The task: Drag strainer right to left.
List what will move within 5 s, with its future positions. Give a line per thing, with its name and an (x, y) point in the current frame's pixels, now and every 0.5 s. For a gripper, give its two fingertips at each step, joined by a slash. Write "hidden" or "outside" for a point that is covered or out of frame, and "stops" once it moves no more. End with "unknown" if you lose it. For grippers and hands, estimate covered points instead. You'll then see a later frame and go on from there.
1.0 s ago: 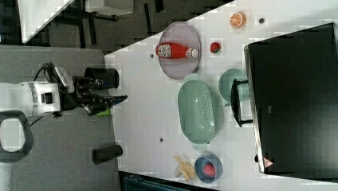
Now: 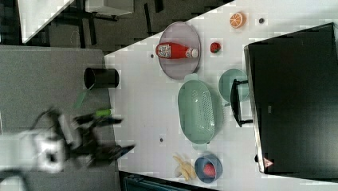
green oval strainer: (199, 112) (199, 112) (199, 112) (196, 111) (192, 110) (187, 109) (176, 115) (165, 116) (156, 116) (147, 116) (139, 116)
black robot gripper: (123, 120)/(135, 146) (151, 112)/(160, 136) (180, 103)/(185, 125) (186, 102)/(190, 123) (185, 103)/(188, 124) (183, 105)/(186, 125) (175, 110)/(177, 130) (164, 109)/(165, 128) (154, 110)/(155, 127) (146, 111)/(147, 128) (138, 112)/(138, 129)

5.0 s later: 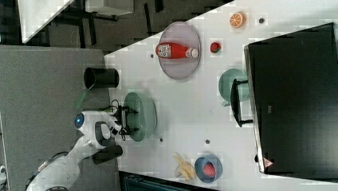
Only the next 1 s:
black robot gripper: (138, 112)/(139, 129) (130, 107)/(133, 125) (121, 102)/(127, 120)

